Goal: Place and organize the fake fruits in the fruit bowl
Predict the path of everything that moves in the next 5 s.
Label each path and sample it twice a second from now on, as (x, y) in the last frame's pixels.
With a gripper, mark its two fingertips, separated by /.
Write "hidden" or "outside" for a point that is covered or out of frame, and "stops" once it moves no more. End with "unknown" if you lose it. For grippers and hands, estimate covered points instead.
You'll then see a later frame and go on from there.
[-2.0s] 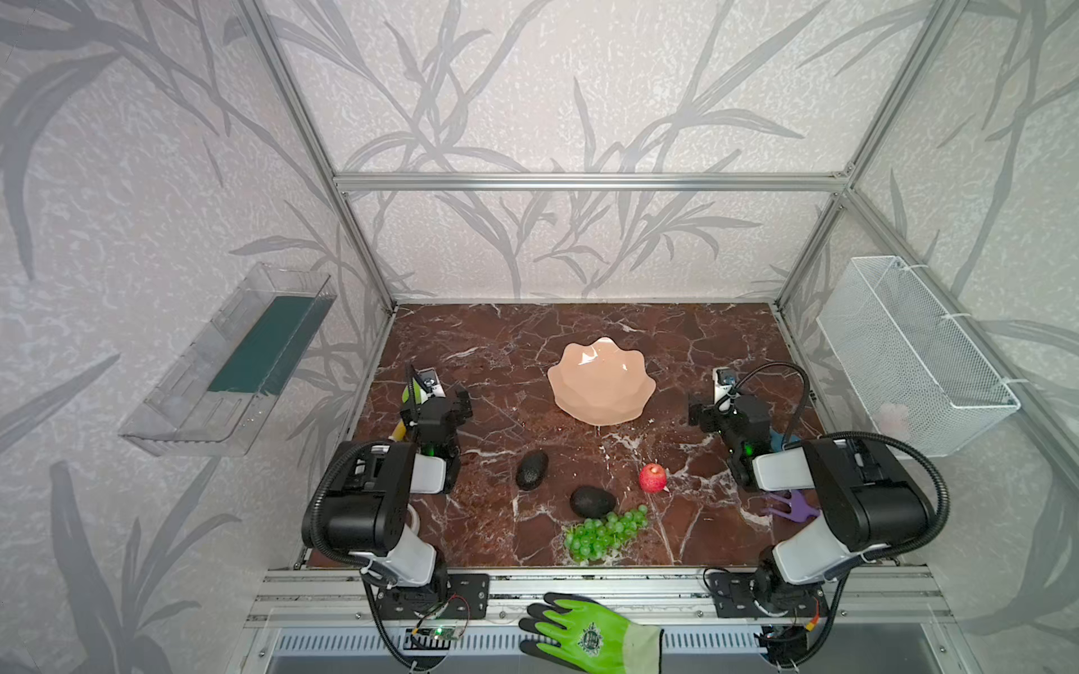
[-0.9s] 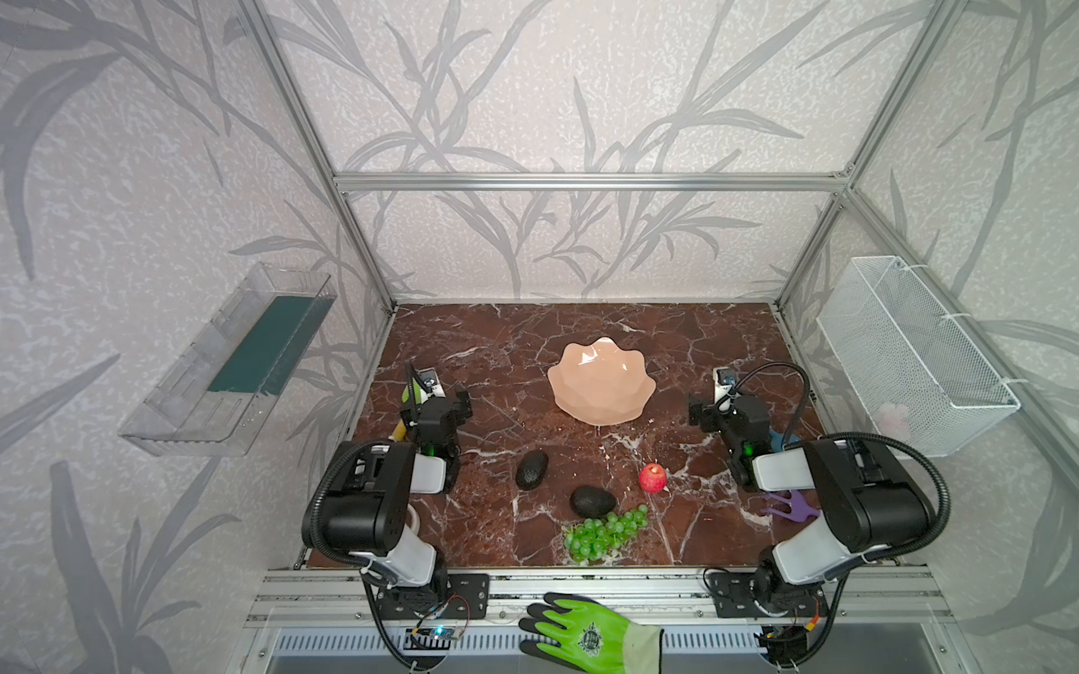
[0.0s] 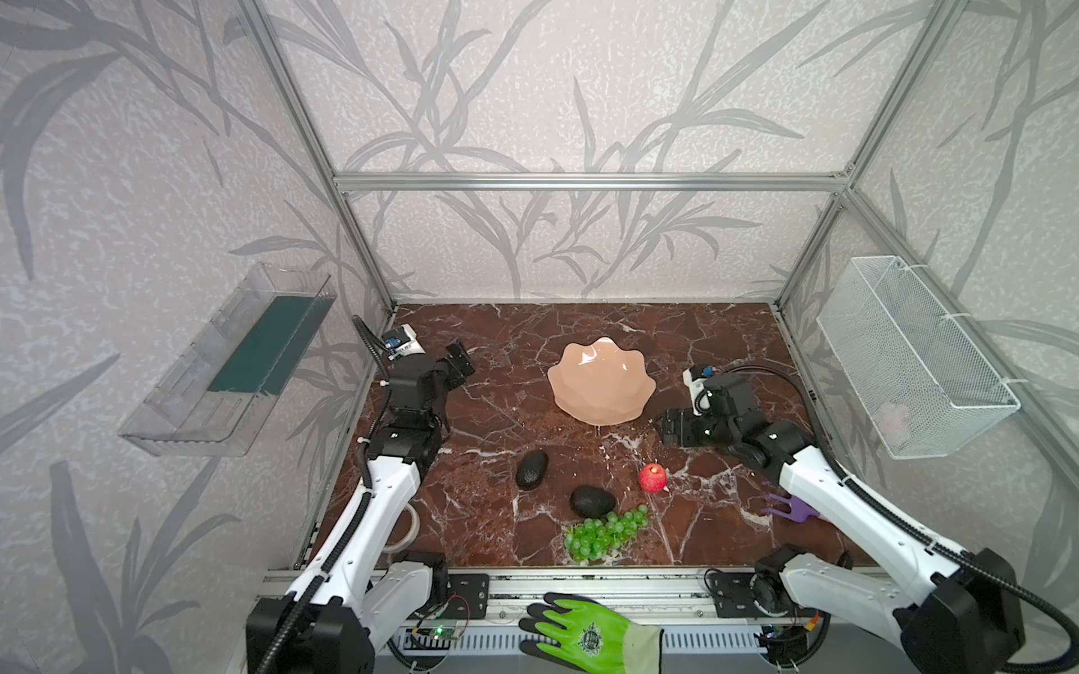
red apple-like fruit: (652, 479) (652, 479) (652, 479) hidden hidden hidden (599, 381) stops
slim dark avocado: (531, 468) (531, 468) (531, 468) (531, 468) (531, 468) (531, 468) (531, 468) (531, 468) (531, 468) (538, 428) (590, 377)
robot's left gripper: (422, 361)/(459, 341) (427, 371)/(464, 350) (427, 374)/(464, 353) (425, 376)/(462, 355) (426, 382)/(462, 360) (444, 399)/(478, 377) (469, 416)/(500, 399) (510, 459)/(545, 452) (516, 480)/(543, 476) (530, 431)/(555, 430) (581, 381)/(605, 384)
robot's right gripper: (652, 422)/(689, 421) (641, 466)/(680, 463) (640, 474)/(665, 473) (631, 422)/(653, 419) (590, 372)/(609, 366) (587, 384)/(605, 378) (584, 376)/(613, 369) (608, 365)/(646, 361) (617, 381)/(655, 377) (622, 387)/(661, 384) (653, 386)/(692, 387)

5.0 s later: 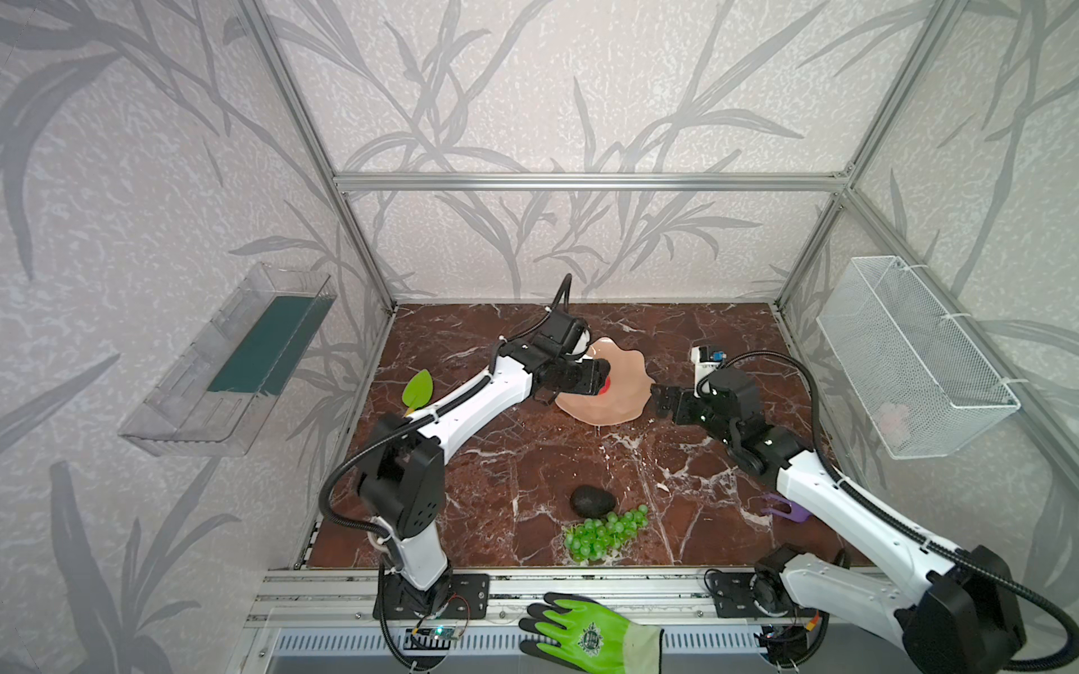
slim dark avocado: (590, 377) (600, 386) (609, 394) stops
plump dark avocado: (592, 500) (592, 500) (592, 500) (592, 500) (592, 500) (590, 503) (594, 502) (597, 496) (601, 489) (600, 446) (587, 401)
robot's left gripper: (581, 381)/(605, 384) (603, 392)/(626, 397) (599, 399)/(621, 404) (595, 391)/(622, 396) (521, 357)/(560, 358) (444, 373)/(491, 361) (441, 372)/(487, 357) (440, 372)/(486, 357) stops
robot's right gripper: (653, 386)/(692, 387) (660, 392)/(700, 394) (663, 393)/(703, 395) (660, 396)/(700, 395) (617, 432)/(648, 413) (585, 495)/(606, 463) (577, 507)/(597, 475) (583, 505)/(605, 473) (588, 504)/(605, 482) (585, 440)/(603, 424) (565, 385)/(584, 374)

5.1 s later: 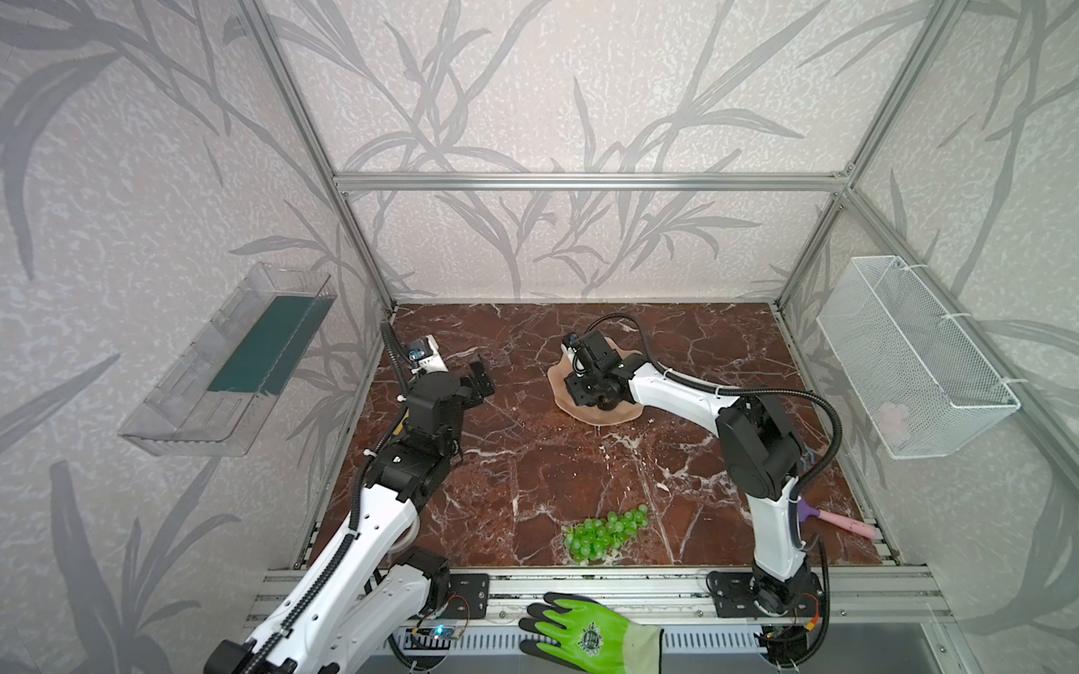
green grape bunch: (604, 534) (604, 534) (604, 534) (604, 534) (603, 534) (602, 536) (601, 533) (604, 512) (606, 450) (606, 385) (607, 388)
robot's right gripper: (569, 388)/(587, 378) (568, 388)/(588, 378) (566, 385)/(591, 372) (586, 490)/(607, 453) (590, 554)/(595, 502) (589, 564)/(593, 514) (582, 554)/(586, 520) (580, 524)/(585, 508) (588, 434)/(598, 423) (582, 378)/(594, 371) (577, 376)/(600, 367)

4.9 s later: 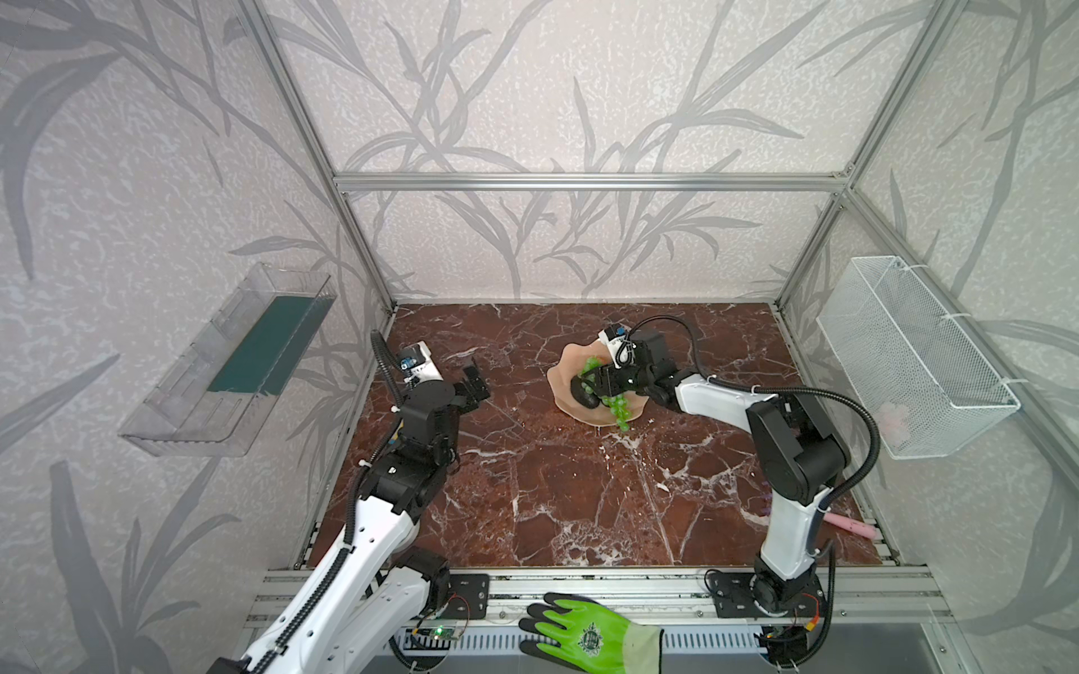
robot's left gripper: (425, 377)/(472, 359) (424, 377)/(471, 359) (423, 377)/(469, 358) (423, 377)/(469, 358) (423, 377)/(469, 358) (423, 378)/(469, 360) (422, 378)/(469, 360) (420, 379)/(467, 360) (408, 414)/(455, 401) (409, 414)/(452, 402) (412, 395)/(454, 384)
robot's right gripper: (581, 377)/(600, 371) (579, 361)/(605, 353) (607, 389)/(636, 380) (607, 409)/(632, 401) (601, 384)/(615, 379) (594, 394)/(624, 382) (609, 406)/(626, 400) (599, 384)/(615, 378) (662, 381)/(704, 373) (705, 386)/(749, 384) (696, 400)/(738, 397)

